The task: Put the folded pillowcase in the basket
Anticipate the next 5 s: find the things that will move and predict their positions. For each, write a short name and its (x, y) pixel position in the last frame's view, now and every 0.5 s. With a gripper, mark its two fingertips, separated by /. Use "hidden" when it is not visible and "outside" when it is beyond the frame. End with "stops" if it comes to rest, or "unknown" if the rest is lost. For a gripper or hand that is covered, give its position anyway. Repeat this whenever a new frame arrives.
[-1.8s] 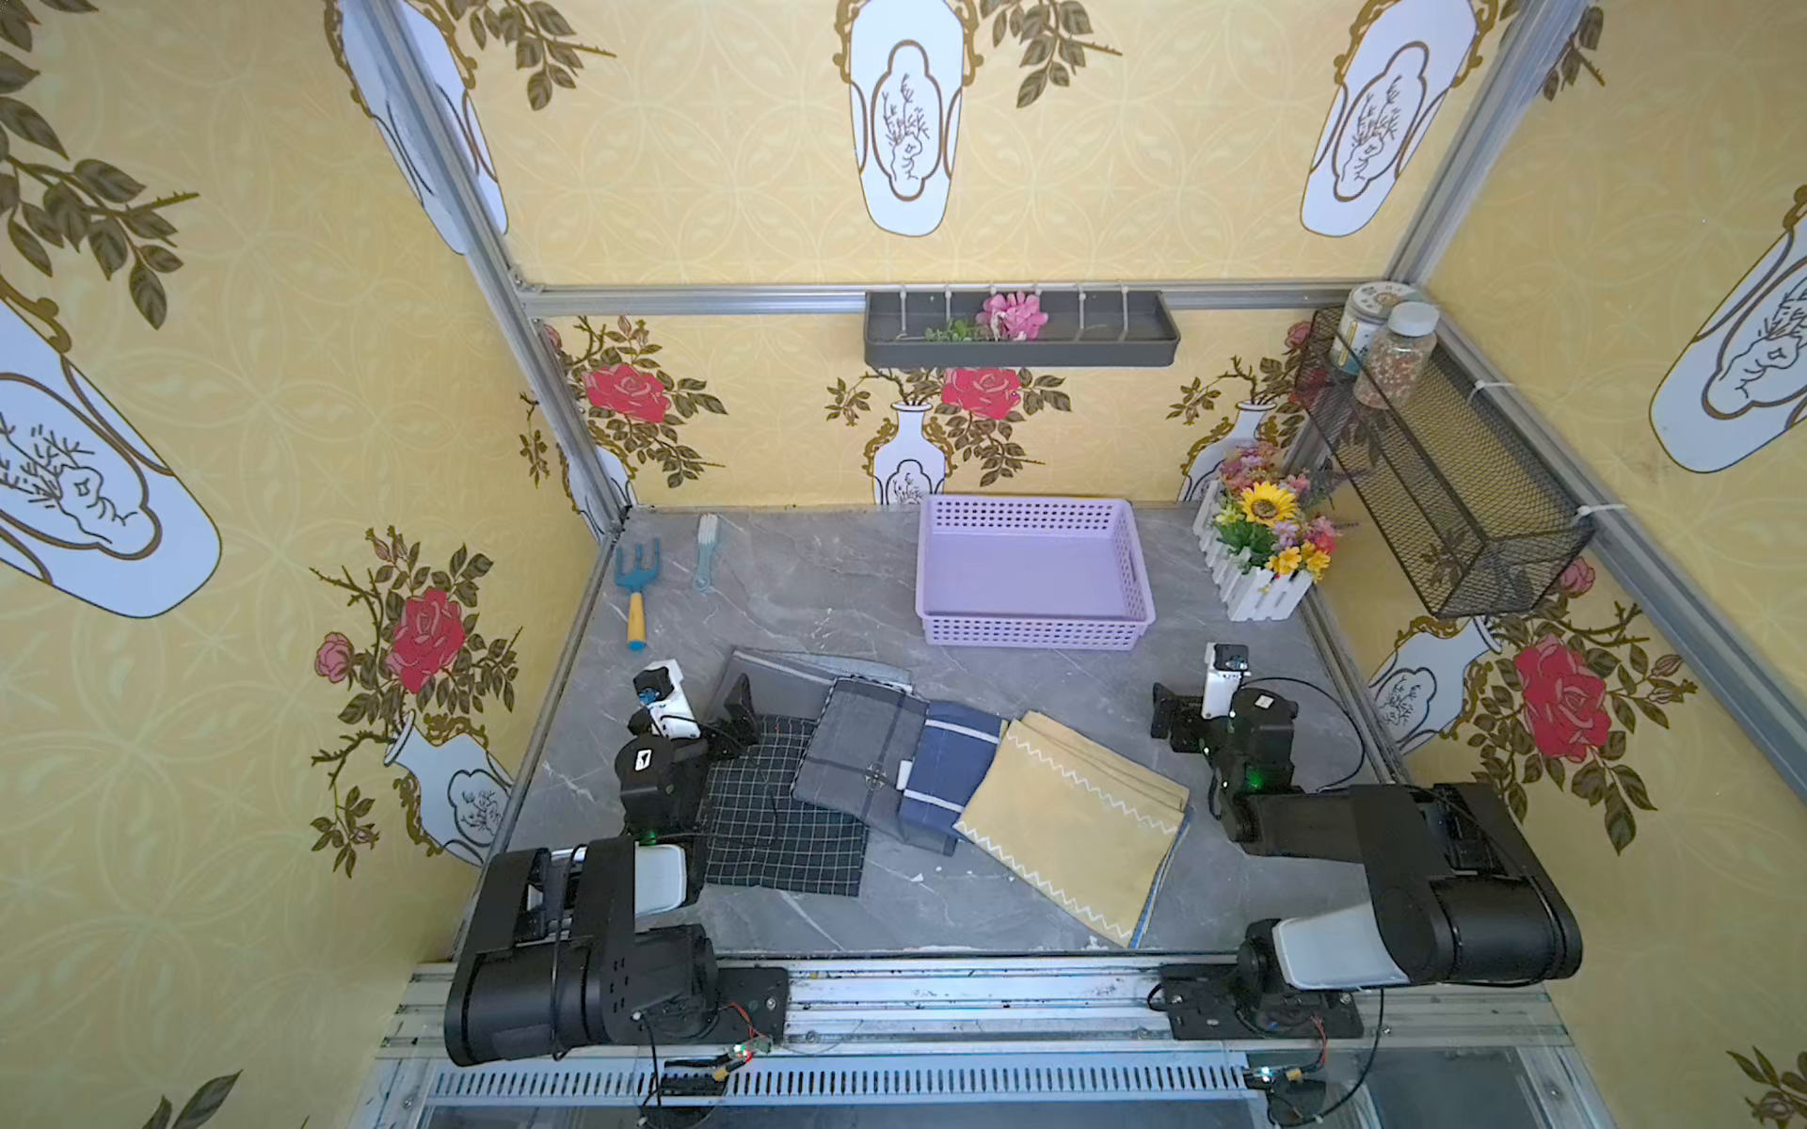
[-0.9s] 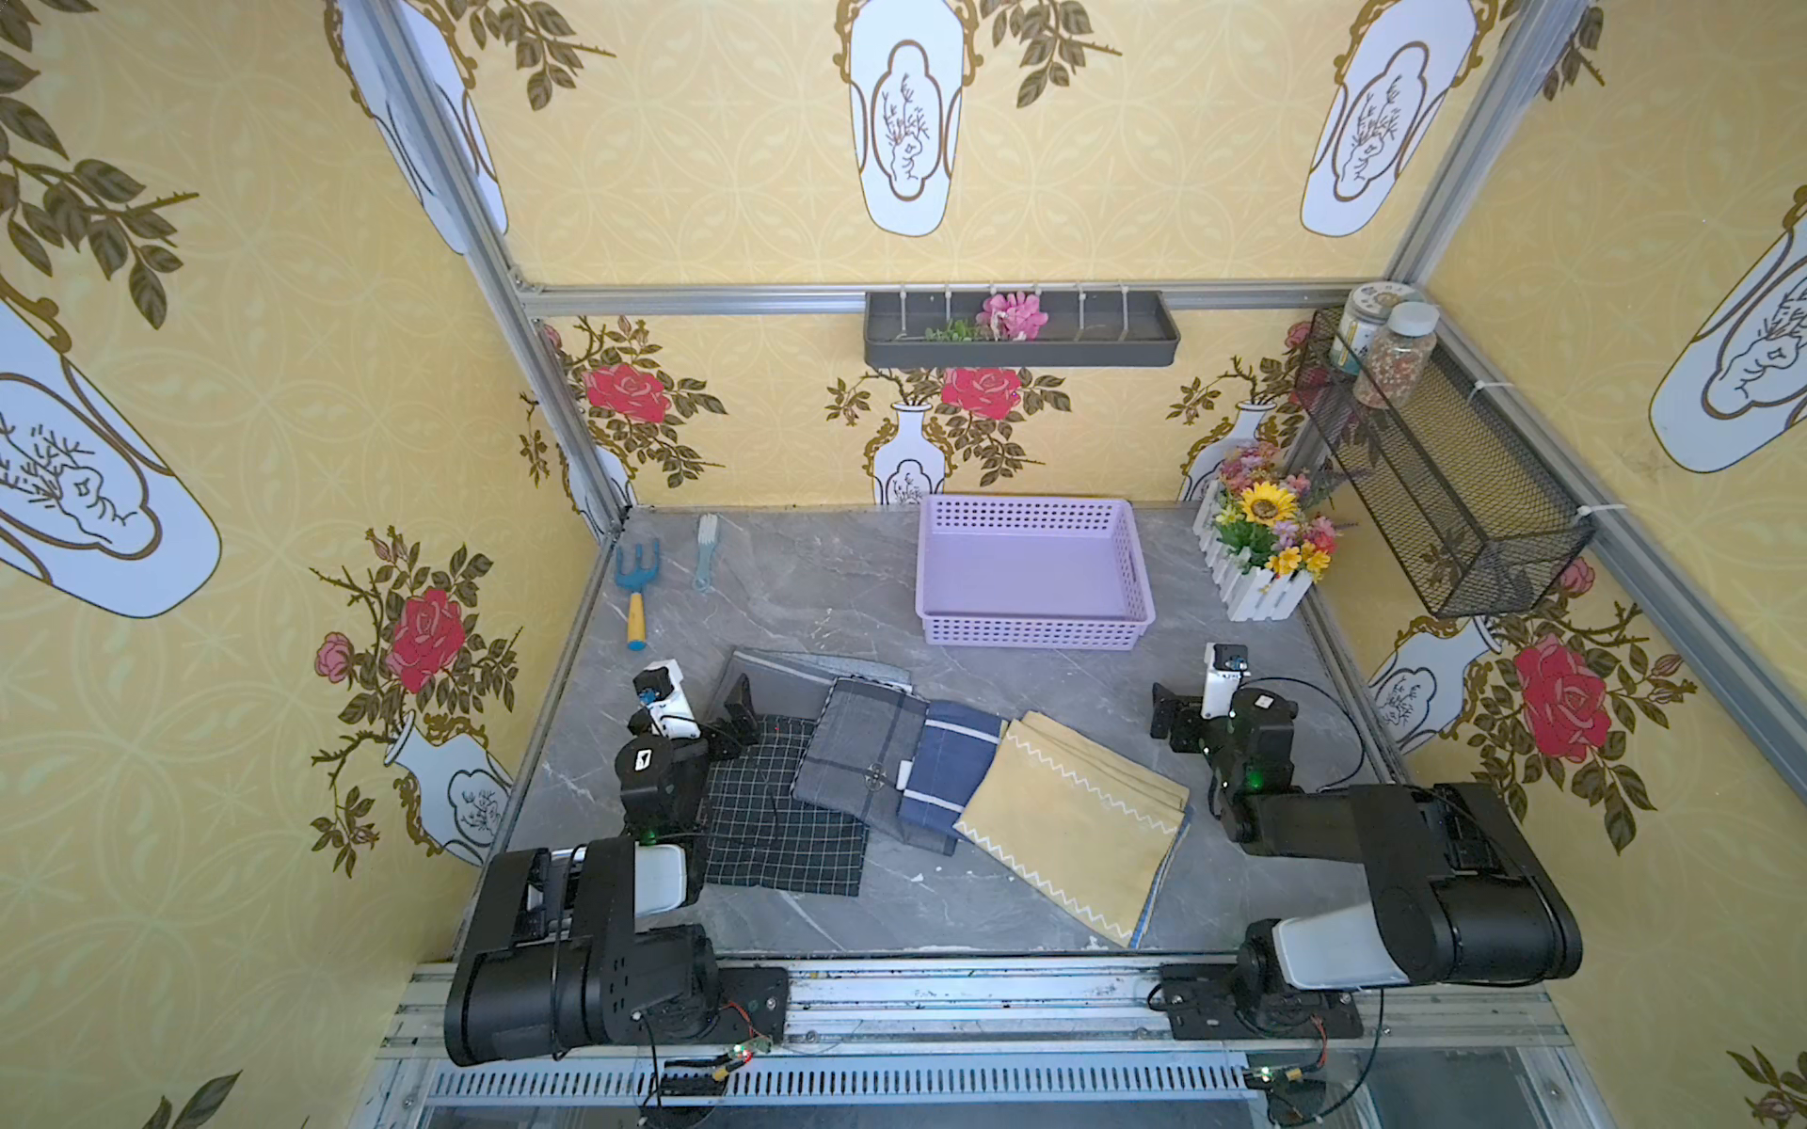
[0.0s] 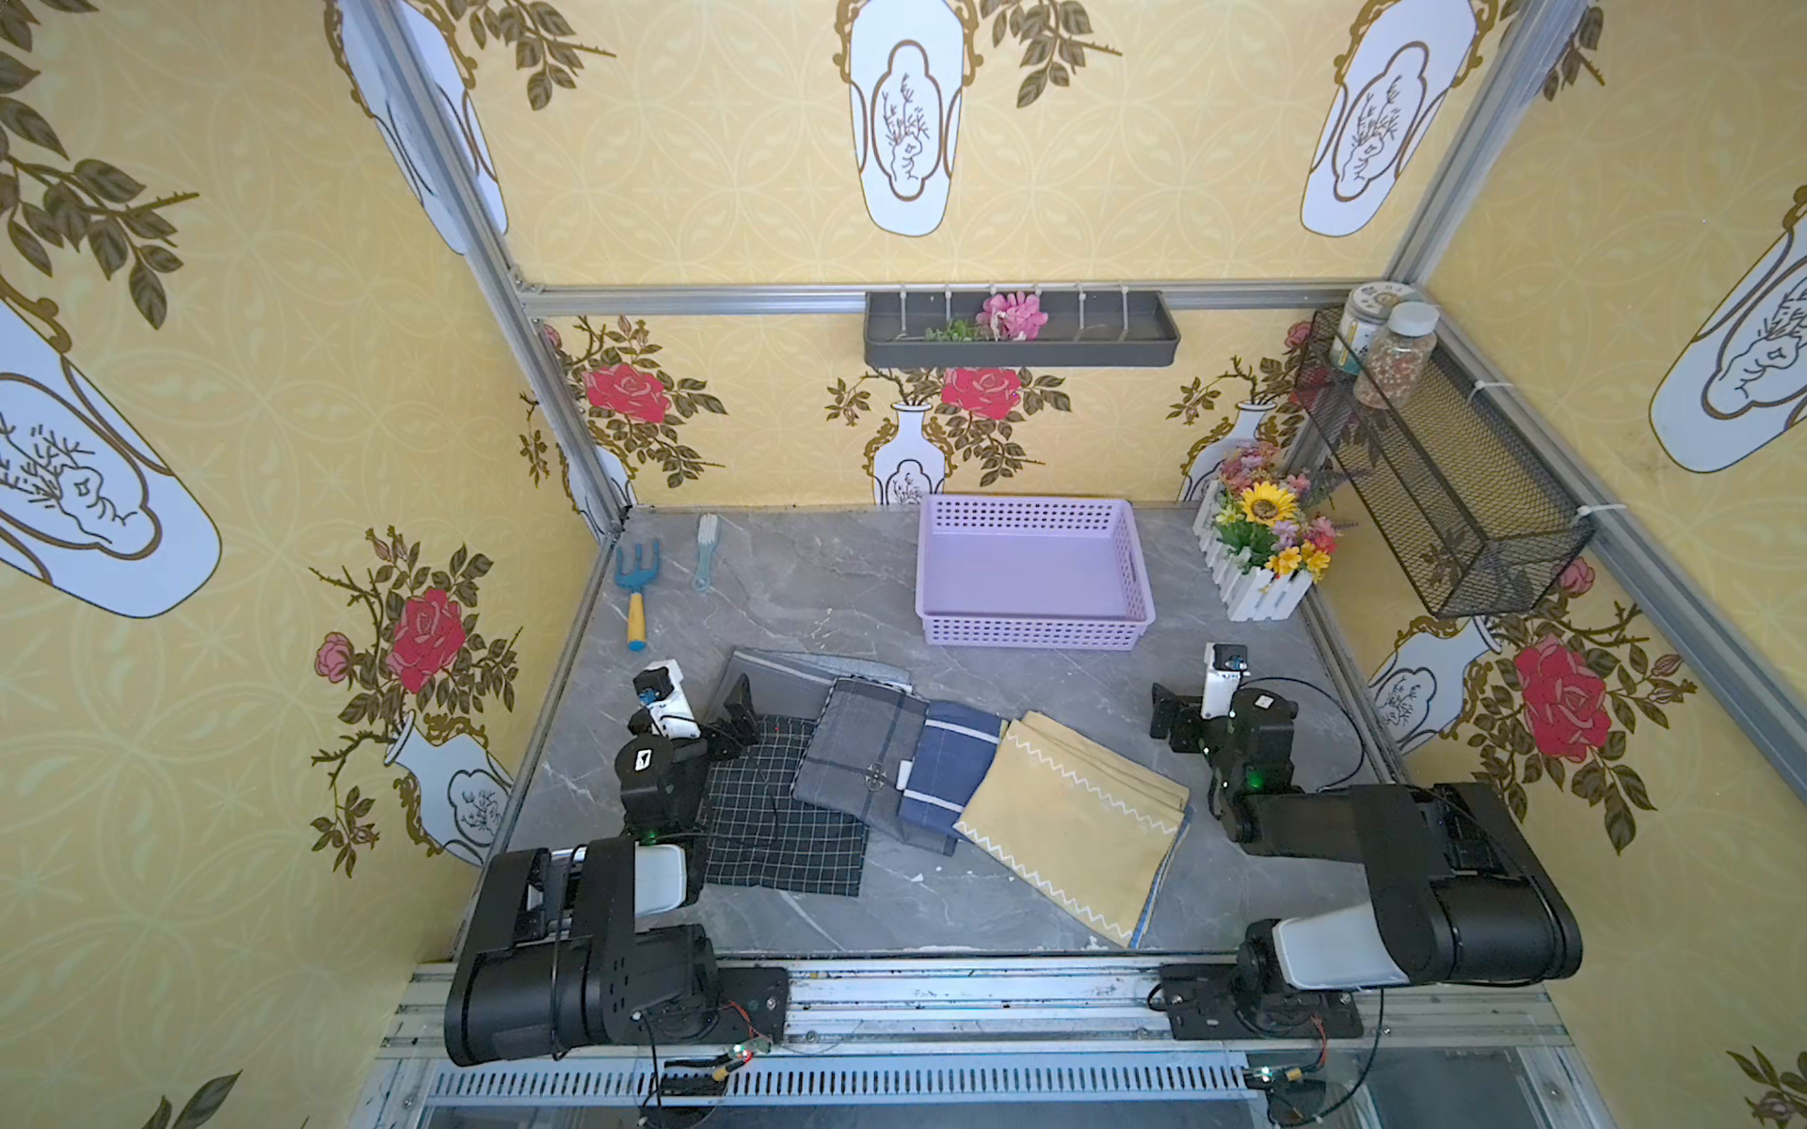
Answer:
robot's left gripper: (687, 689)/(752, 679) (673, 688)/(740, 674) (614, 672)/(674, 632) (668, 675)/(719, 636) (747, 677)/(793, 653) (790, 687)/(836, 669) (826, 700)/(873, 686) (875, 715)/(925, 709) (946, 735)/(1000, 736) (978, 748)/(1025, 750) (984, 763)/(1030, 765)
robot's right gripper: (1156, 686)/(1221, 688) (1177, 661)/(1245, 667) (1176, 604)/(1241, 620) (1137, 600)/(1195, 619) (1131, 602)/(1166, 612) (1136, 602)/(1152, 606) (1125, 616)/(1133, 617) (1122, 635)/(1129, 635) (1129, 644)/(1137, 645) (1128, 644)/(1170, 649) (1149, 642)/(1216, 656)

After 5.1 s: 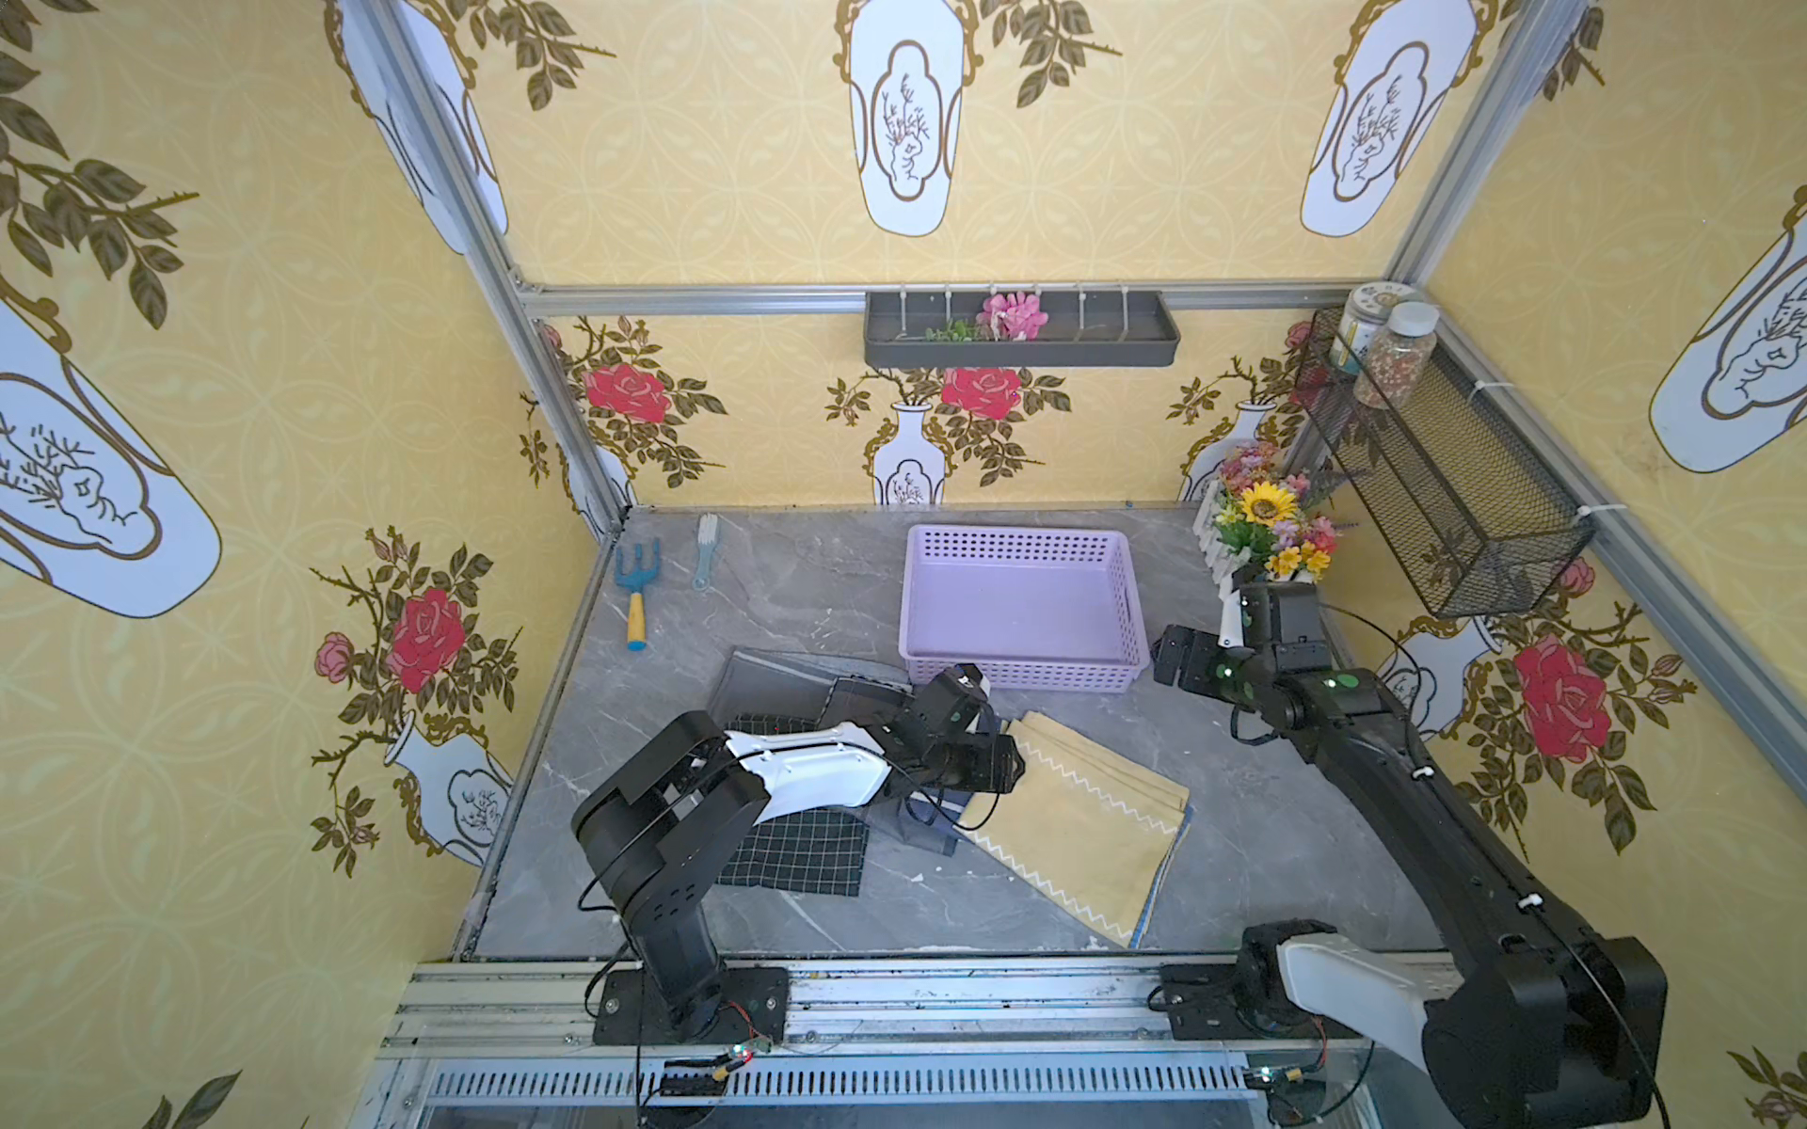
yellow folded pillowcase: (1073, 824) (1073, 824) (1073, 824) (1073, 819) (1048, 810) (1033, 807) (1031, 807) (1031, 807) (1031, 807) (1035, 802) (1046, 780)
robot's left gripper: (983, 765)/(1029, 767) (997, 776)/(1030, 779) (1005, 784)/(1018, 785) (1010, 775)/(1013, 775) (983, 774)/(986, 774) (968, 778)/(970, 777) (967, 778)/(969, 778) (967, 778)/(969, 778) (966, 779)/(969, 778) (968, 774)/(971, 773) (978, 757)/(981, 756)
robot's right gripper: (1155, 647)/(1222, 663) (1164, 660)/(1233, 679) (1162, 668)/(1227, 691) (1130, 712)/(1192, 739) (1106, 760)/(1172, 787) (1096, 786)/(1154, 812) (1093, 799)/(1142, 822) (1095, 805)/(1124, 819) (1105, 811)/(1118, 817) (1114, 806)/(1118, 808) (1132, 782)/(1136, 784)

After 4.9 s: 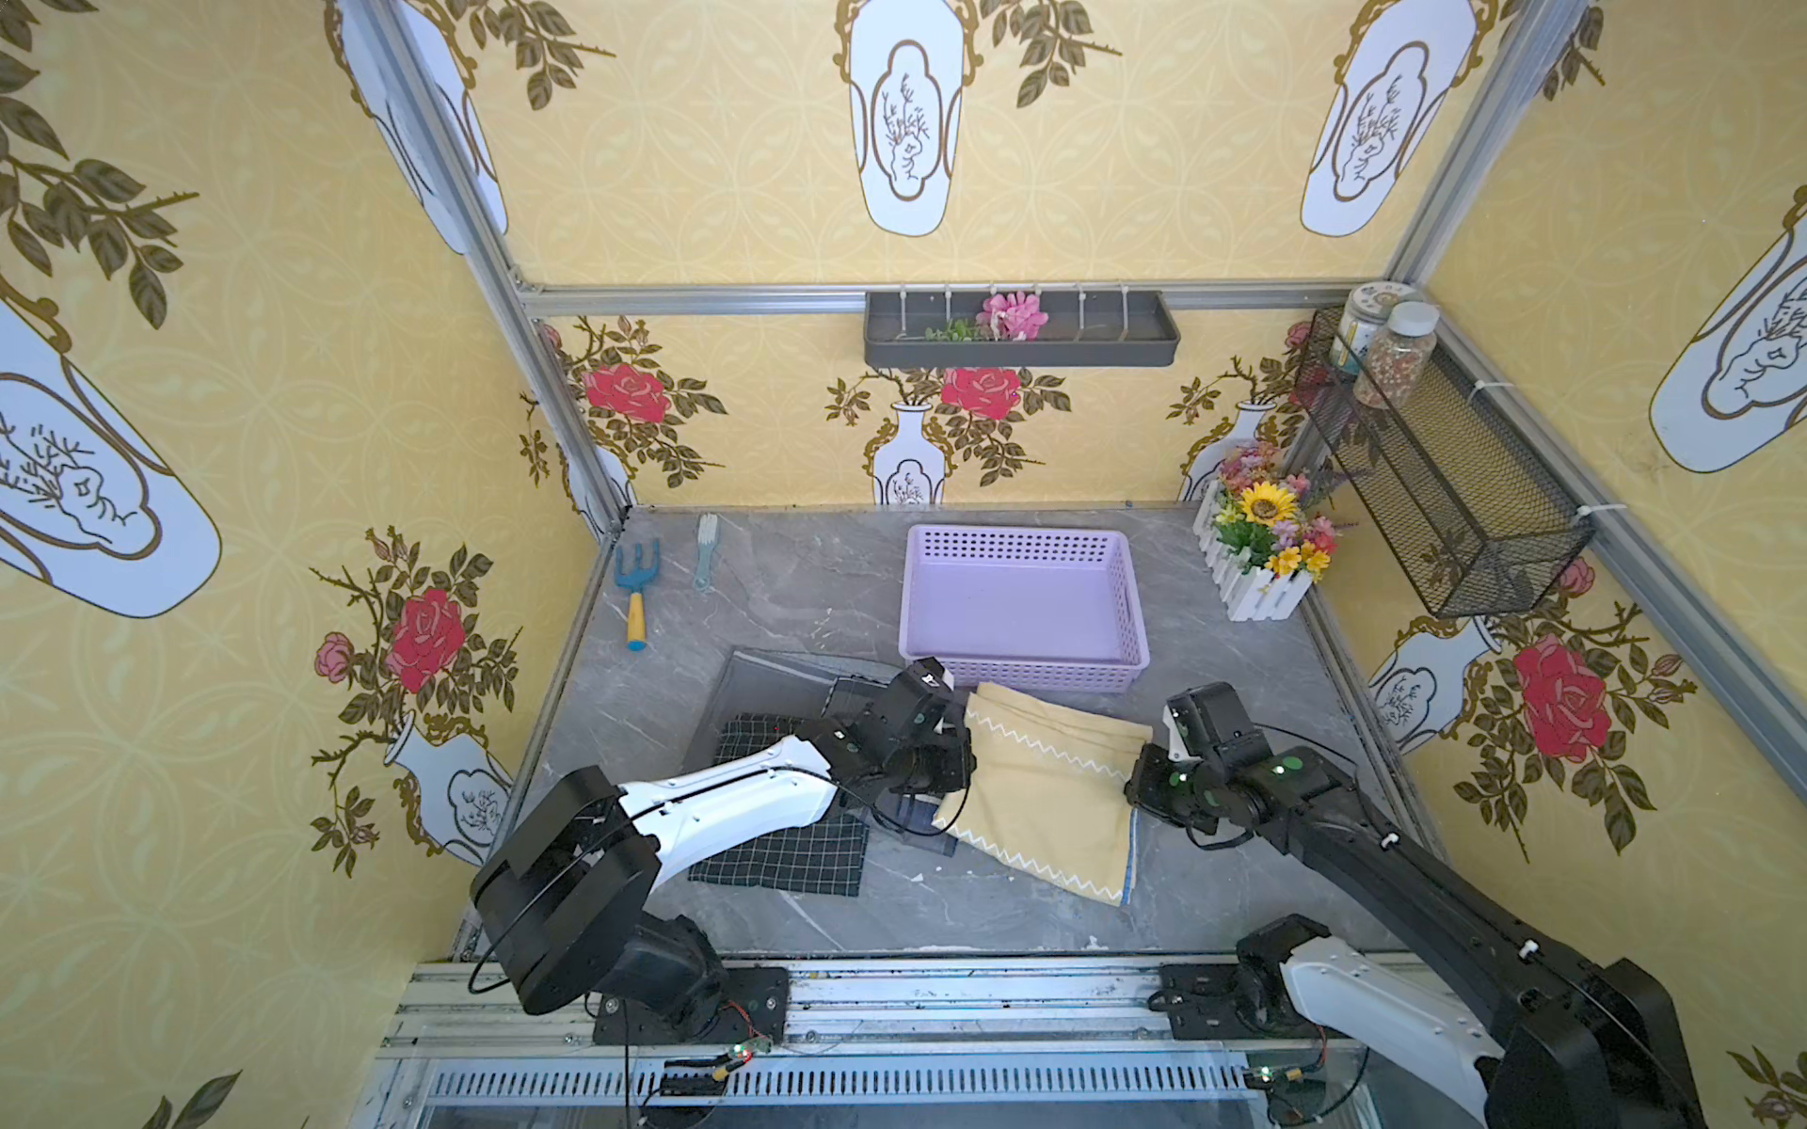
yellow folded pillowcase: (1045, 790) (1053, 740) (1037, 654) (1024, 596) (1019, 583) (1018, 589) (1016, 598) (1016, 612) stops
robot's left gripper: (975, 761)/(978, 761) (978, 725)/(980, 725) (965, 644)/(968, 644) (949, 592)/(952, 592) (953, 581)/(956, 581) (957, 594)/(959, 594) (959, 602)/(961, 602) (937, 590)/(984, 580) (910, 605)/(965, 595) (890, 684)/(945, 674) (907, 743)/(965, 733)
robot's right gripper: (1127, 788)/(1132, 790) (1138, 734)/(1143, 735) (1127, 639)/(1132, 640) (1099, 577)/(1103, 578) (1095, 564)/(1099, 565) (1089, 564)/(1093, 564) (1088, 573)/(1091, 574) (1081, 573)/(1113, 578) (1086, 612)/(1131, 622) (1099, 685)/(1160, 700) (1085, 747)/(1141, 764)

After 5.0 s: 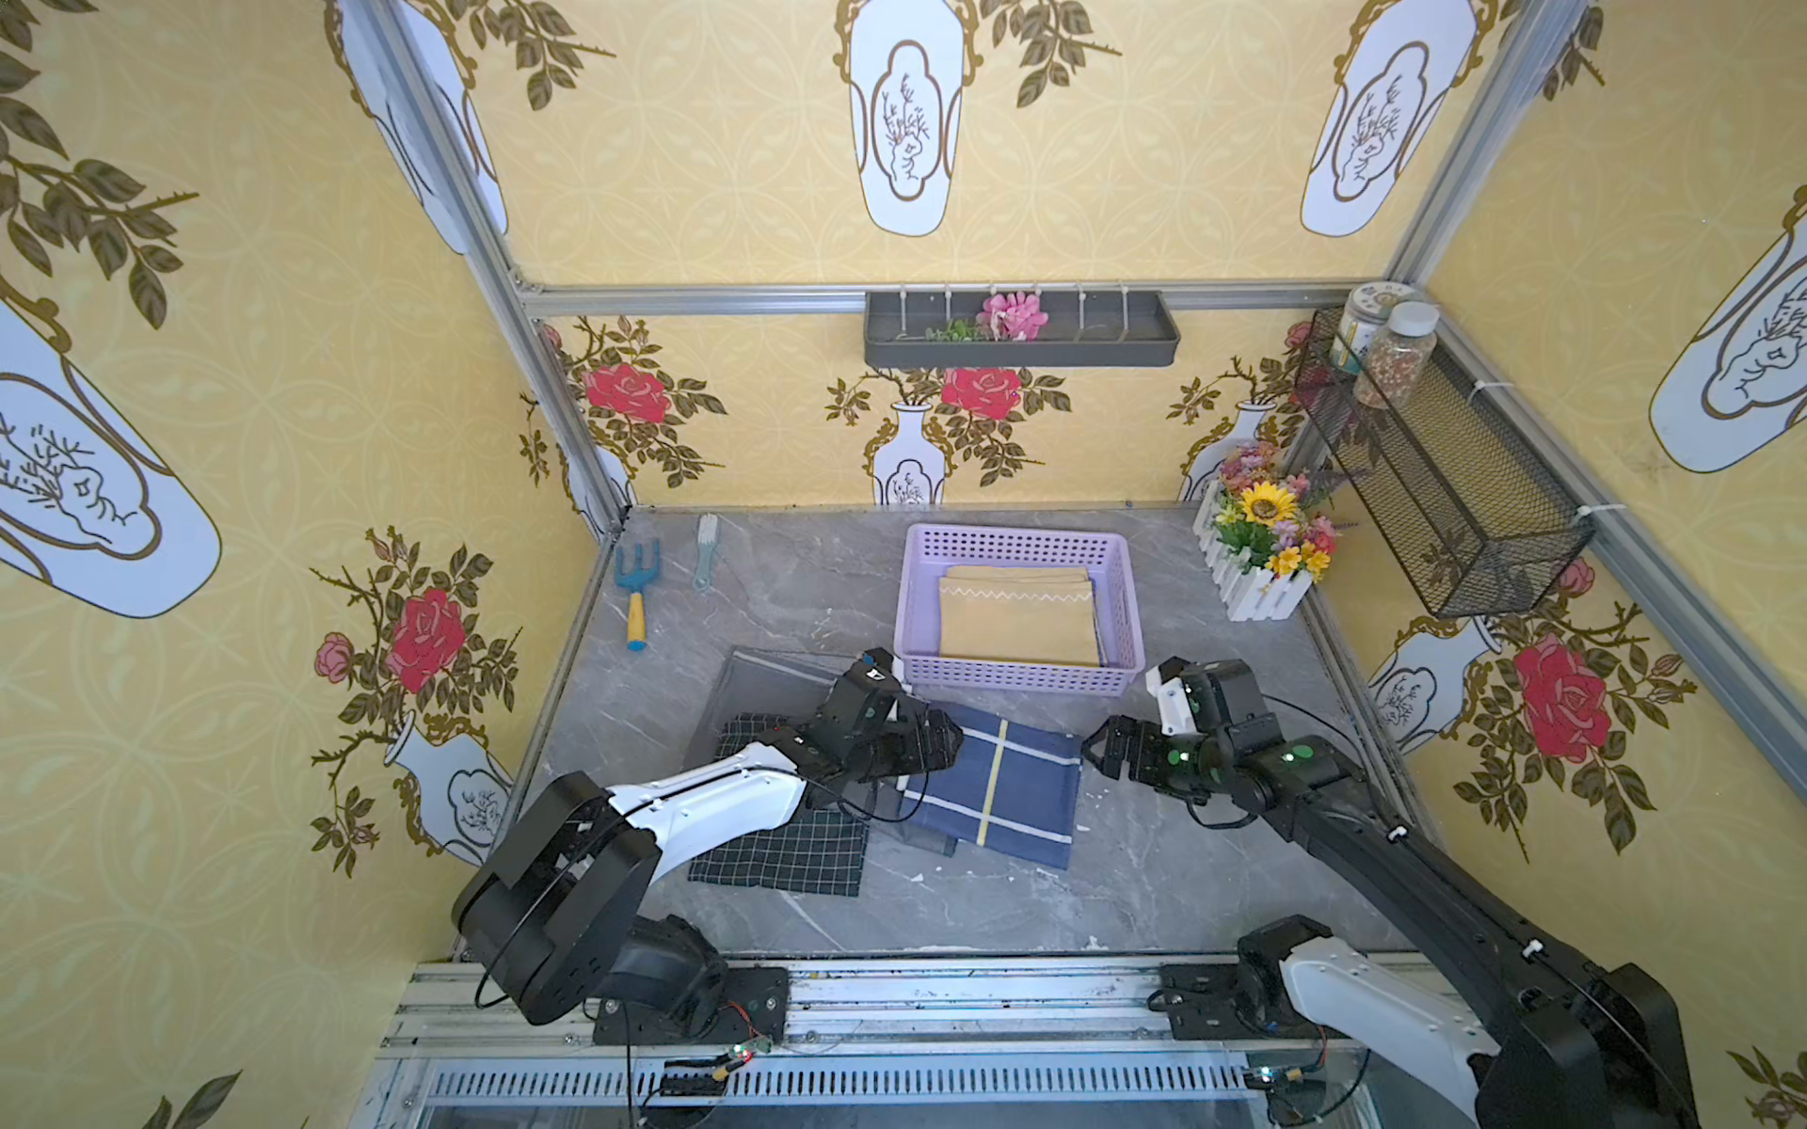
navy striped folded pillowcase: (994, 782) (994, 782) (994, 782) (999, 782) (999, 782) (999, 782) (999, 782) (999, 782) (1001, 781) (1010, 766) (1015, 732)
robot's left gripper: (907, 744)/(965, 734) (908, 760)/(959, 751) (918, 768)/(954, 761) (932, 773)/(949, 770) (940, 774)/(941, 774) (939, 774)/(941, 774) (938, 774)/(941, 774) (937, 773)/(939, 773) (937, 766)/(940, 766) (941, 752)/(944, 751) (950, 717)/(952, 717)
robot's right gripper: (1082, 748)/(1139, 765) (1044, 775)/(1106, 781) (1039, 781)/(1105, 787) (1039, 783)/(1105, 794) (1052, 783)/(1101, 794) (1058, 781)/(1091, 790) (1055, 773)/(1072, 779) (1062, 777)/(1063, 777) (1066, 781)/(1067, 782) (1076, 764)/(1078, 764) (1085, 735)/(1087, 735)

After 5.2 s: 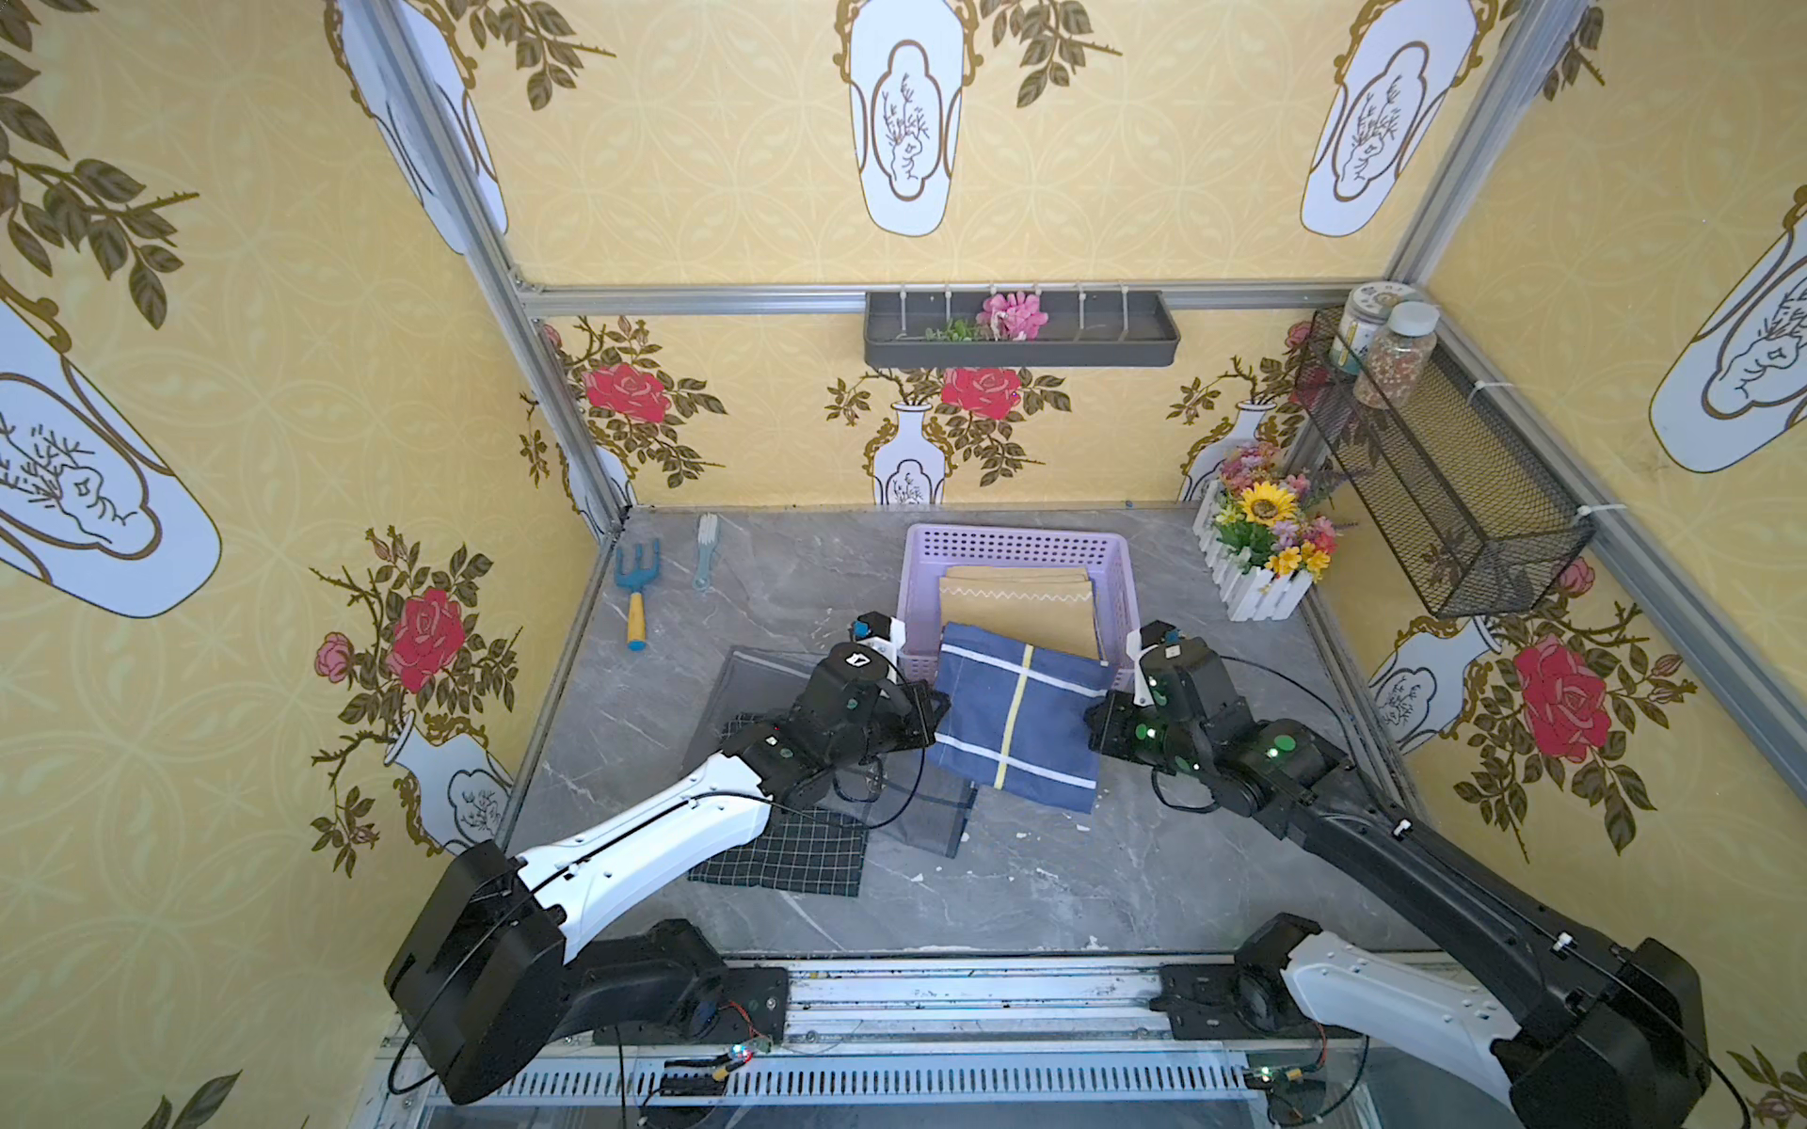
navy striped folded pillowcase: (1016, 714) (1022, 649) (1016, 592) (1015, 580) (1011, 598) (1009, 609) stops
robot's left gripper: (950, 700)/(952, 700) (950, 640)/(952, 640) (951, 585)/(953, 584) (957, 576)/(959, 575) (955, 596)/(957, 596) (935, 591)/(981, 577) (897, 572)/(953, 557) (828, 640)/(889, 625) (793, 712)/(853, 687) (799, 756)/(851, 723) (823, 763)/(862, 736)
robot's right gripper: (1086, 716)/(1087, 716) (1095, 644)/(1097, 644) (1087, 575)/(1089, 576) (1082, 559)/(1084, 560) (1071, 583)/(1072, 583) (1052, 569)/(1090, 581) (1062, 548)/(1112, 563) (1061, 591)/(1111, 602) (1000, 683)/(1056, 679) (985, 726)/(1040, 724) (983, 720)/(1038, 726)

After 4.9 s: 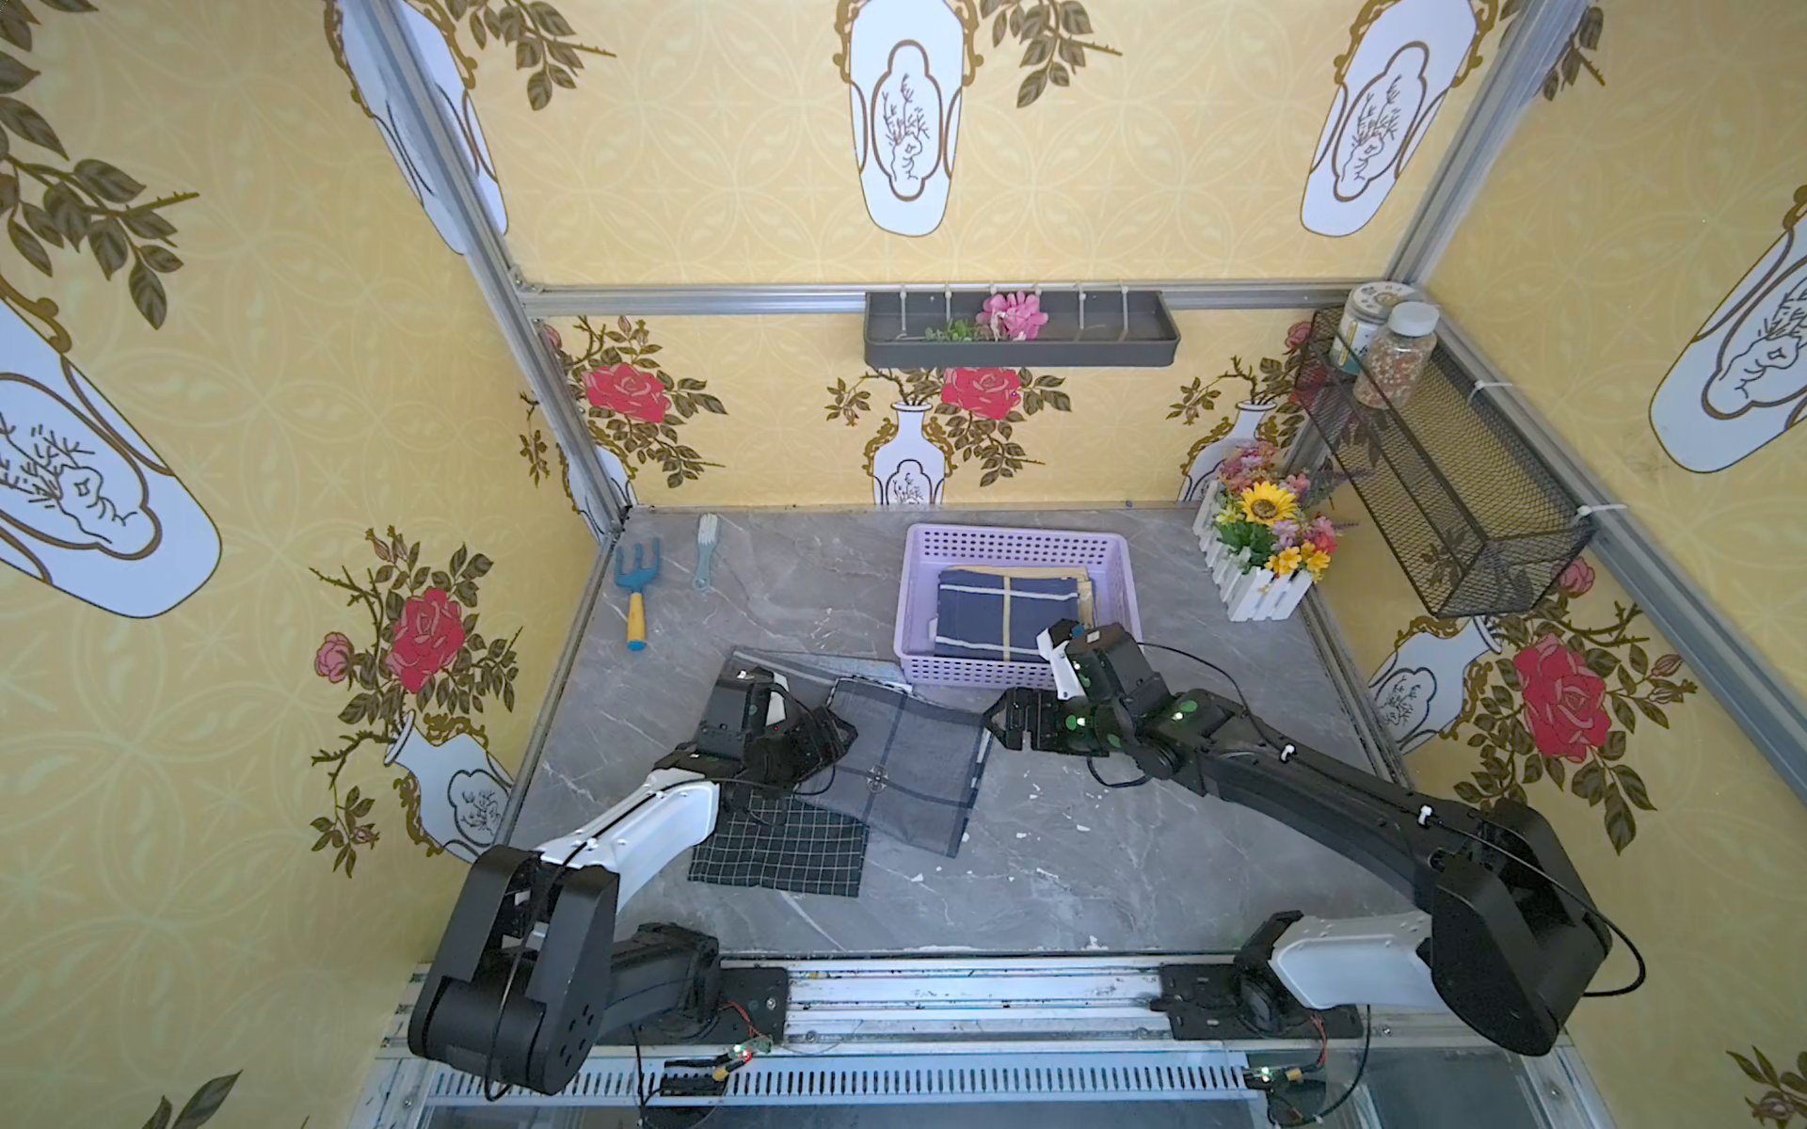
gray checked folded pillowcase: (895, 765) (901, 765) (907, 763) (912, 762) (915, 762) (914, 762) (912, 763) (915, 767) (921, 760) (925, 745) (929, 723)
robot's left gripper: (820, 761)/(861, 733) (831, 765)/(863, 742) (847, 767)/(863, 756) (852, 768)/(860, 762) (858, 769)/(860, 767) (857, 768)/(859, 767) (857, 770)/(859, 768) (857, 767)/(860, 766) (858, 757)/(861, 755) (857, 743)/(860, 742) (860, 724)/(862, 722)
robot's right gripper: (985, 720)/(1040, 724) (980, 720)/(1032, 730) (981, 728)/(1033, 739) (981, 736)/(1034, 748) (959, 751)/(1012, 754) (964, 746)/(1001, 745) (973, 741)/(988, 740) (986, 753)/(988, 753) (994, 742)/(996, 742) (1002, 720)/(1004, 720) (1006, 692)/(1008, 692)

